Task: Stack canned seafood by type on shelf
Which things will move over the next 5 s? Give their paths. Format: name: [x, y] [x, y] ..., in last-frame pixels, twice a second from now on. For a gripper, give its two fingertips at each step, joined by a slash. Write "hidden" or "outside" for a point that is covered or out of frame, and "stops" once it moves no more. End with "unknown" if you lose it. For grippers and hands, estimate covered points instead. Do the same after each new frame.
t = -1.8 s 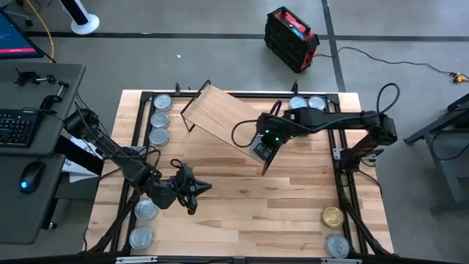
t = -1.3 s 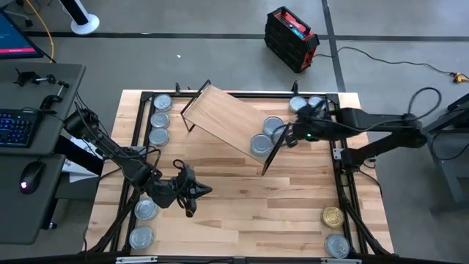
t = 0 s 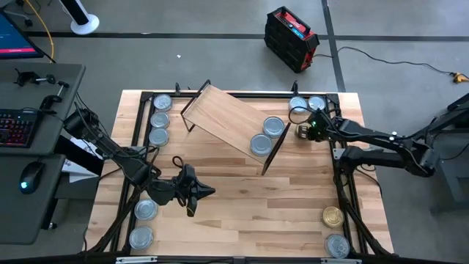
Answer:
gold can: [303, 132] [303, 149] [286, 168] [265, 188] [246, 199] [232, 197] [217, 196] [209, 195] stops
robot's left gripper: [215, 191]/[215, 191] [215, 191]/[215, 191] [215, 191]/[215, 191] [214, 191]/[214, 191] [207, 192]/[207, 192] [199, 194]/[199, 194] [197, 192]/[197, 192] [199, 195]/[199, 195] [201, 196]/[201, 196] [201, 197]/[201, 197] [208, 201]/[208, 201]
robot's right gripper: [309, 137]/[309, 137] [311, 156]/[311, 156] [305, 172]/[305, 172] [283, 195]/[283, 195] [232, 208]/[232, 208] [223, 198]/[223, 198] [225, 199]/[225, 199] [219, 198]/[219, 198] [218, 198]/[218, 198] [208, 196]/[208, 196] [216, 187]/[216, 187]

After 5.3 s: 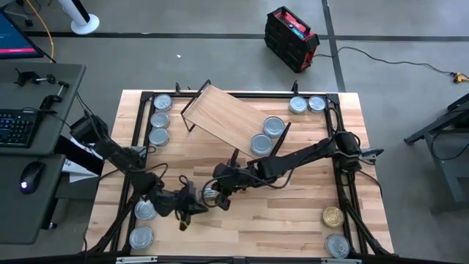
gold can: [210, 194] [209, 194] [209, 195] [207, 195] [210, 178] [237, 128] [248, 110] [248, 113] stops
robot's left gripper: [207, 211]/[207, 211] [187, 183]/[187, 183] [191, 180]/[191, 180] [191, 179]/[191, 179] [190, 178]/[190, 178] [190, 179]/[190, 179] [190, 177]/[190, 177] [192, 173]/[192, 173] stops
robot's right gripper: [211, 188]/[212, 187] [208, 197]/[209, 182] [211, 200]/[210, 186] [211, 199]/[211, 194] [215, 164]/[216, 157] [255, 108]/[259, 105] [254, 108]/[257, 108] [253, 110]/[258, 110] [258, 109]/[263, 108] [248, 107]/[248, 106] [248, 115]/[248, 115]

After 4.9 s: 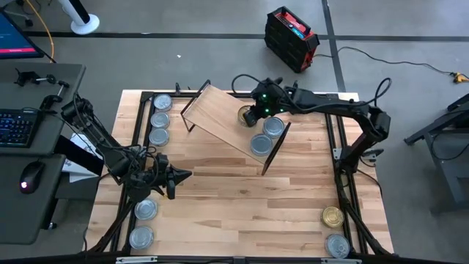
silver can: [337, 246] [337, 246] [337, 246] [337, 246] [337, 246] [337, 246] [311, 237] [258, 215] [241, 205] [239, 200] [240, 197]
robot's left gripper: [192, 174]/[192, 174] [192, 174]/[192, 174] [192, 174]/[192, 174] [192, 178]/[192, 178] [193, 183]/[193, 183] [207, 202]/[207, 202] [216, 208]/[216, 208] [223, 204]/[223, 204] [230, 208]/[230, 208] [233, 205]/[233, 205] [233, 197]/[233, 197]
robot's right gripper: [246, 114]/[246, 114] [254, 116]/[254, 116] [260, 108]/[260, 108] [273, 185]/[273, 185] [320, 249]/[320, 249] [336, 246]/[336, 246] [307, 239]/[307, 239] [250, 209]/[250, 209] [246, 211]/[246, 211] [254, 201]/[254, 201] [252, 196]/[252, 196]

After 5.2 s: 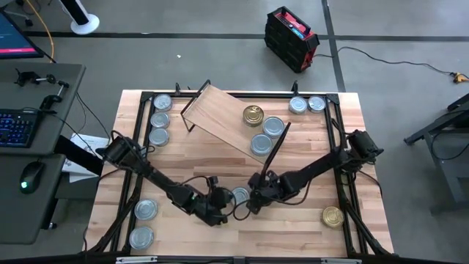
silver can: [240, 197] [237, 200] [232, 205] [227, 205] hidden hidden hidden [213, 135] [218, 111] [217, 107] [216, 107]
robot's left gripper: [232, 197]/[232, 197] [229, 200]/[229, 200] [226, 202]/[226, 202] [219, 199]/[219, 199] [201, 200]/[201, 200] [195, 220]/[195, 220] [190, 212]/[190, 212] [178, 171]/[178, 171] [178, 168]/[178, 168] stops
robot's right gripper: [251, 192]/[251, 192] [247, 197]/[247, 197] [239, 206]/[239, 206] [238, 204]/[238, 204] [231, 205]/[230, 197] [240, 195]/[232, 183] [237, 194]/[233, 189] [215, 139]/[216, 132] [218, 114]/[220, 108] [220, 109]/[220, 104] [212, 115]/[213, 105]

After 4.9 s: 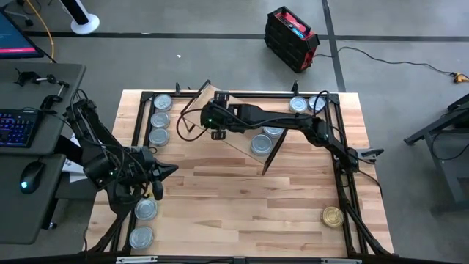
silver can: [146, 210] [146, 210] [146, 210] [146, 210] [146, 210] [159, 213] [215, 202] [217, 202] [217, 203] stops
robot's left gripper: [178, 167]/[178, 167] [178, 167]/[178, 167] [169, 206]/[169, 206] [154, 212]/[154, 212] [150, 212]/[150, 212] [162, 214]/[162, 214] [216, 202]/[216, 202] [214, 207]/[214, 207] [207, 203]/[207, 203] stops
robot's right gripper: [212, 116]/[213, 106] [216, 119]/[218, 109] [236, 194]/[236, 193] [247, 226]/[247, 226] [265, 233]/[265, 233] [275, 243]/[275, 243] [268, 236]/[268, 236] [237, 210]/[237, 210] [232, 201]/[232, 201] [230, 203]/[230, 203] [228, 208]/[228, 208]

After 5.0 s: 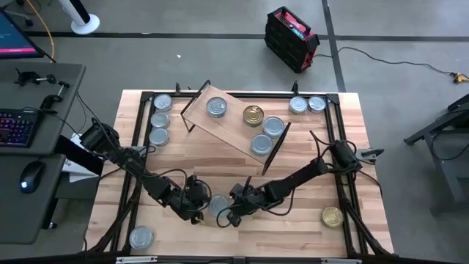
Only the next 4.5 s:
robot's left gripper: [209, 200]/[209, 200] [206, 201]/[206, 201] [202, 203]/[202, 203] [205, 215]/[205, 215] [216, 211]/[216, 211] [194, 215]/[194, 215] [190, 219]/[190, 219] [192, 218]/[192, 218] stops
robot's right gripper: [228, 208]/[228, 208] [218, 207]/[218, 207] [215, 206]/[215, 204] [231, 198]/[232, 191] [231, 199]/[232, 192] [214, 201]/[214, 191] [221, 197]/[215, 183] [226, 191]/[217, 180] [231, 200]/[223, 188] [223, 205]/[219, 191]

